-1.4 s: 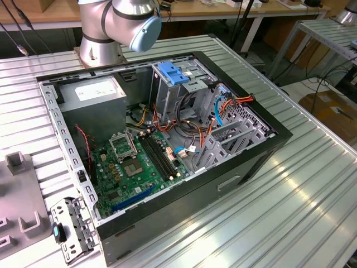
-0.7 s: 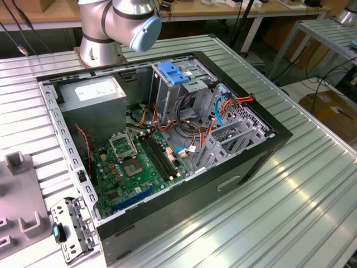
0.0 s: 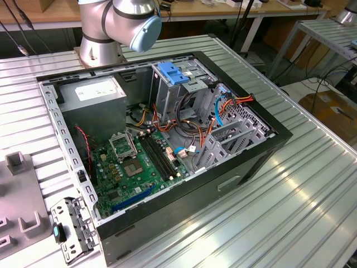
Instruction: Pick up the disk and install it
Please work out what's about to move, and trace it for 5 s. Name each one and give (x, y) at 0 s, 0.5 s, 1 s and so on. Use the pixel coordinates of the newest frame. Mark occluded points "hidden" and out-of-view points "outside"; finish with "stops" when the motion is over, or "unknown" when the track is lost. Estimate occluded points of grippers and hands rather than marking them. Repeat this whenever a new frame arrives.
hard disk in blue caddy: hidden hidden hidden hidden hidden hidden hidden hidden (2, 86) (5, 79) (7, 72)

